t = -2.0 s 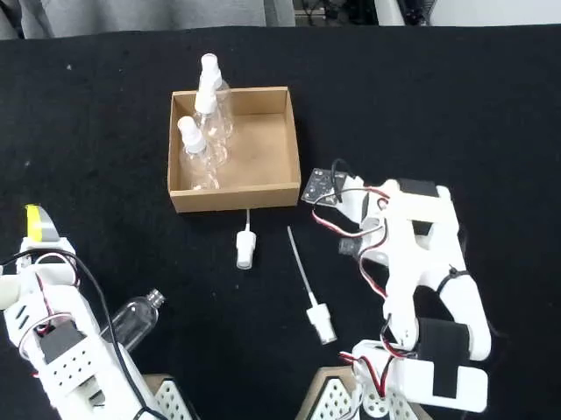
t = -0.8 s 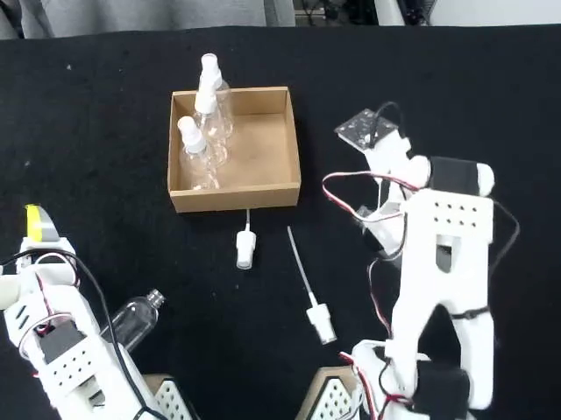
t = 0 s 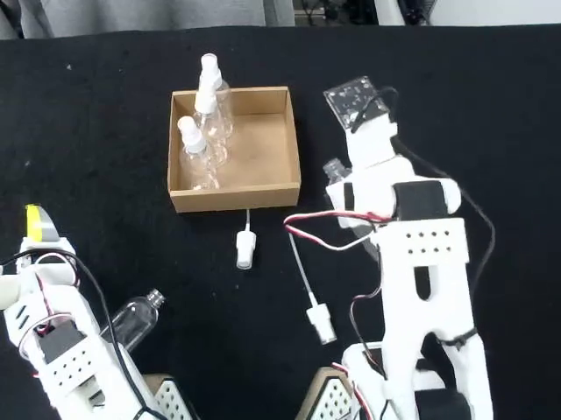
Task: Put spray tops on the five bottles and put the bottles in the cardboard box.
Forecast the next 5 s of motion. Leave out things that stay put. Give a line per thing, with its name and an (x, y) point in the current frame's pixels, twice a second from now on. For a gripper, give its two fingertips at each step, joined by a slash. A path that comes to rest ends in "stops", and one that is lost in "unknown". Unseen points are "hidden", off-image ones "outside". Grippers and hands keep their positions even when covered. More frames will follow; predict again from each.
left gripper: (32, 206)/(30, 210) (46, 199)/(43, 206) (53, 172)/(37, 195) (62, 147)/(35, 182) (82, 141)/(56, 165) (113, 161)/(85, 182) (145, 181)/(114, 200) (177, 201)/(143, 217) (209, 218)/(176, 228) (242, 236)/(208, 240) (254, 244)/(226, 246)

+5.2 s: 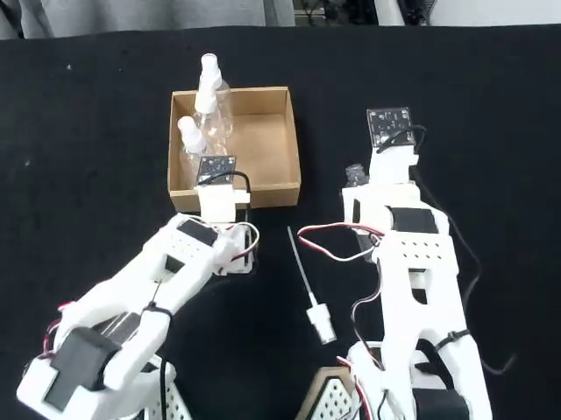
white spray top with tube: (246, 243) hidden hidden hidden hidden hidden (175, 243) (157, 219) (150, 227) (142, 241) (141, 241)
left gripper: (253, 245)/(230, 247) (244, 246)/(231, 247) (239, 250)/(228, 250) (226, 268)/(216, 266) (208, 285)/(200, 280) (183, 282)/(175, 273) (155, 263)/(148, 252) (135, 238)/(130, 225) (127, 245)/(118, 229) (116, 250)/(100, 238) (110, 250)/(94, 245)

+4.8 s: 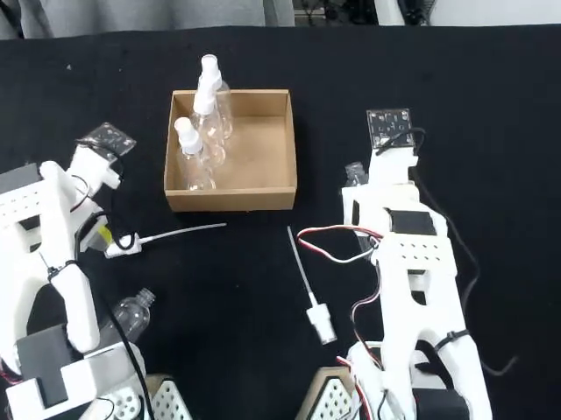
white spray top with tube: (141, 241) (141, 241) (141, 241) (141, 241) (141, 241) (141, 241) (142, 241) (143, 244) (145, 259) (140, 259) (131, 246)
left gripper: (112, 249)/(95, 240) (107, 252)/(94, 254) (100, 235)/(90, 247) (95, 236)/(89, 260) (103, 239)/(99, 261) (112, 241)/(109, 263) (117, 241)/(113, 263) (120, 241)/(115, 263) (120, 245)/(116, 259) (115, 246)/(111, 260) (105, 233)/(101, 247)

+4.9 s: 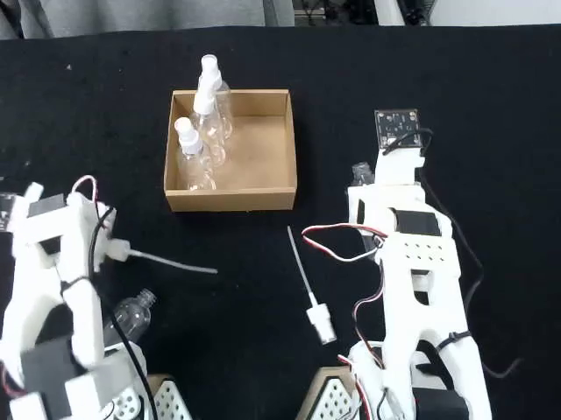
clear plastic bottle: (373, 213) (373, 213) (372, 216) (366, 213) (356, 209) (335, 208) (327, 210) (316, 215) (296, 225) (279, 233) (277, 234)
white spray top with tube: (134, 254) (118, 215) (111, 189) (104, 171) (100, 155) (106, 161) (108, 174) (109, 180) (109, 183) (109, 185) (122, 190)
left gripper: (109, 241)/(104, 256) (89, 199)/(86, 212) (70, 163)/(71, 183) (58, 142)/(62, 163) (52, 125)/(58, 146) (58, 130)/(63, 153) (61, 145)/(65, 167) (61, 153)/(66, 174) (61, 156)/(65, 177) (60, 159)/(65, 179) (76, 160)/(79, 180)
right gripper: (357, 214)/(387, 207) (357, 214)/(387, 207) (355, 216)/(387, 209) (347, 209)/(380, 202) (333, 201)/(368, 193) (312, 205)/(347, 192) (305, 208)/(340, 194) (294, 214)/(328, 199) (275, 225)/(307, 206) (258, 234)/(289, 212) (256, 236)/(287, 213)

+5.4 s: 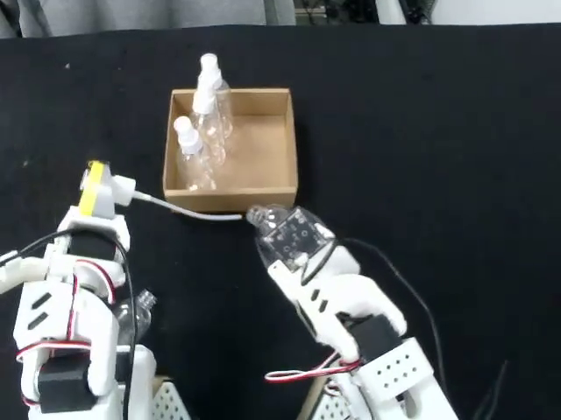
white spray top with tube: (139, 196) (147, 199) (152, 193) (150, 193) (153, 197) (158, 199) (163, 200) (172, 202) (185, 205) (198, 207) (212, 210)
left gripper: (97, 162)/(97, 181) (110, 164)/(108, 183) (116, 159)/(114, 179) (115, 158)/(112, 178) (117, 162)/(115, 182) (124, 163)/(120, 183) (130, 164)/(126, 183) (141, 166)/(136, 185) (158, 170)/(152, 187) (175, 173)/(168, 190) (194, 178)/(186, 194)

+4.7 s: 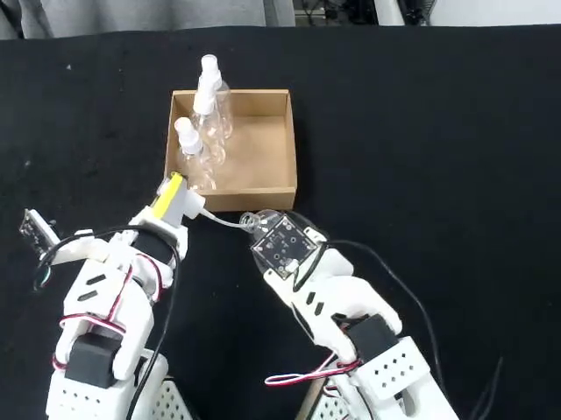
white spray top with tube: (201, 208) (220, 212) (229, 215) (233, 217) (233, 218) (233, 219) (235, 212) (237, 203) (239, 201) (240, 209) (244, 218)
left gripper: (178, 173)/(171, 191) (205, 181)/(197, 196) (223, 190)/(213, 202) (241, 189)/(217, 201) (251, 187)/(217, 201) (223, 167)/(190, 186) (202, 158)/(170, 183) (184, 153)/(154, 185) (186, 156)/(155, 186) (218, 170)/(182, 188) (234, 181)/(197, 192)
right gripper: (252, 239)/(284, 210) (252, 239)/(284, 210) (252, 239)/(284, 210) (251, 241)/(283, 211) (249, 241)/(281, 212) (249, 241)/(280, 212) (245, 236)/(279, 207) (240, 230)/(277, 201) (236, 228)/(275, 198) (233, 233)/(271, 202) (232, 237)/(271, 205)

